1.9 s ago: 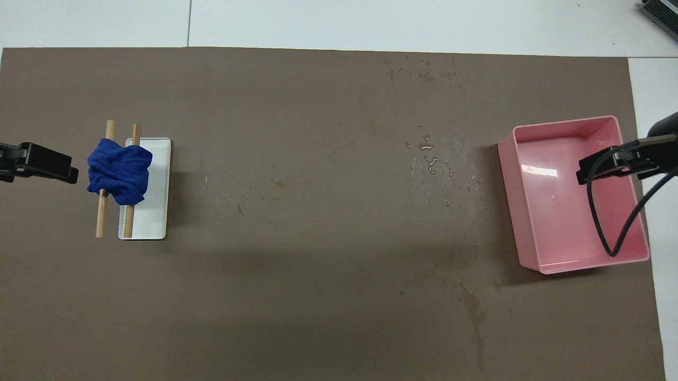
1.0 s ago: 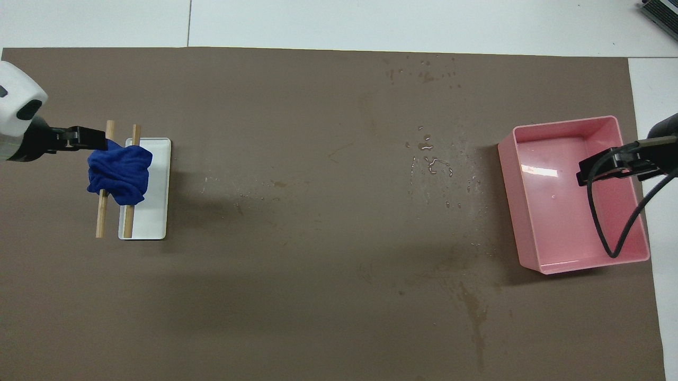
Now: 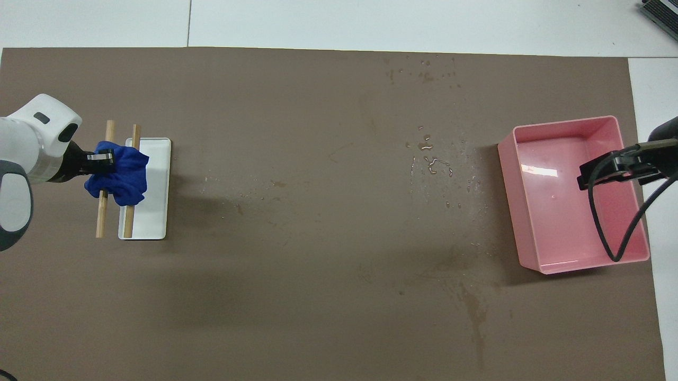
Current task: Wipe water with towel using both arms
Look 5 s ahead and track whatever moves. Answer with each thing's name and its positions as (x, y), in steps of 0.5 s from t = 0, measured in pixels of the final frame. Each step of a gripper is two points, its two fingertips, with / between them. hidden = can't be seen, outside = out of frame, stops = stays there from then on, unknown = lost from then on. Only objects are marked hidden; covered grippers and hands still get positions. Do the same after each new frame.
blue towel: (118, 174) (148, 164) (237, 164) (319, 174) (368, 184) (386, 193) (386, 193) (387, 194) (471, 222) (550, 218) (563, 199)
robot's left gripper: (110, 166)/(99, 168) (116, 144)/(108, 150) (215, 151)/(209, 159) (298, 159)/(293, 169) (347, 170)/(342, 180) (367, 177)/(362, 187) (380, 172)/(376, 182) (379, 175)/(375, 186) (387, 176)/(376, 201) (322, 161)/(288, 198) (228, 162)/(179, 177)
robot's right gripper: (641, 178)/(584, 183) (647, 185)/(589, 190) (650, 188)/(592, 192) (622, 191)/(569, 191) (477, 193)/(443, 157) (411, 193)/(405, 135) (378, 223)/(372, 172) (376, 206)/(372, 189) (453, 219)/(447, 215) (558, 203)/(551, 205) (561, 189)/(554, 192)

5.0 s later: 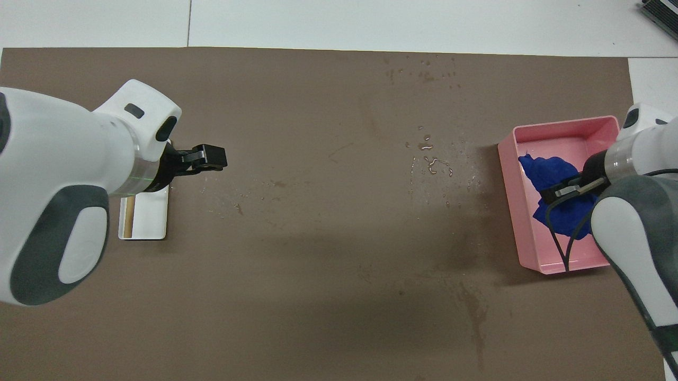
blue towel: (564, 197) (498, 182) (470, 166) (443, 149) (419, 121) (414, 109) (417, 115) (424, 136) (455, 201) (467, 208) (445, 185)
robot's left gripper: (219, 163)/(170, 175) (132, 177)/(73, 173) (106, 169)/(48, 164) (103, 166)/(45, 161) (97, 176)/(37, 169) (102, 187)/(45, 181) (97, 182)/(40, 176) (89, 182)/(32, 177) stops
robot's right gripper: (559, 189)/(553, 191) (490, 177)/(483, 178) (474, 157)/(468, 159) (439, 147)/(433, 148) (417, 118)/(412, 119) (415, 100)/(409, 101) (421, 112)/(416, 114) (435, 153)/(430, 155) (468, 202)/(462, 204) (475, 202)/(469, 203) (455, 179)/(450, 180)

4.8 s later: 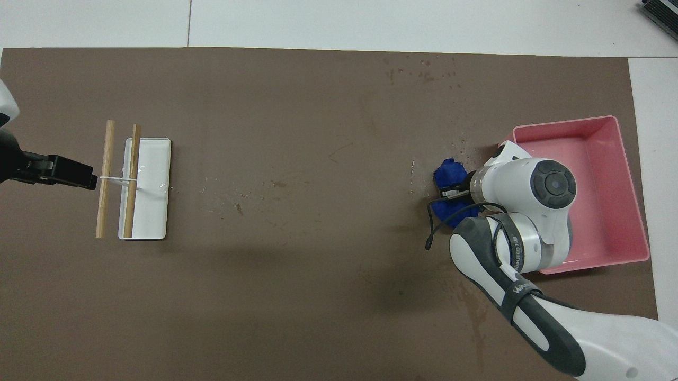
blue towel: (456, 194) (425, 168) (411, 149) (476, 155) (569, 157) (601, 161) (564, 172) (555, 175) stops
robot's right gripper: (458, 189)/(453, 190) (428, 150)/(423, 152) (404, 148)/(399, 149) (503, 152)/(497, 155) (602, 152)/(595, 156) (601, 157)/(593, 161) (613, 147)/(581, 162) (637, 140)/(587, 158) (640, 167)/(588, 181) (648, 171)/(595, 183) (629, 188)/(574, 200)

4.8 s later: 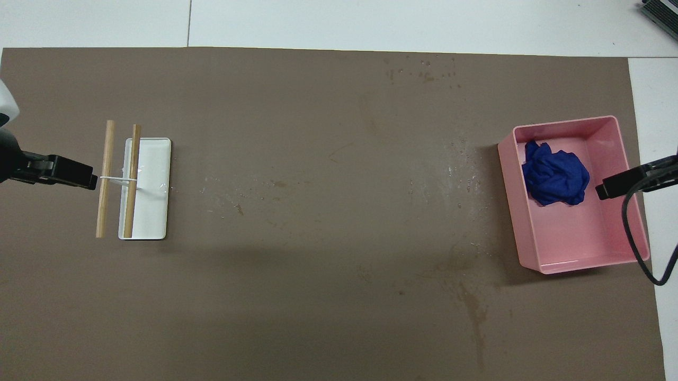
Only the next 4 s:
robot's right gripper: (657, 179)/(603, 191) (621, 190)/(568, 202) (630, 178)/(577, 190) (626, 170)/(573, 182) (631, 163)/(577, 174) stops

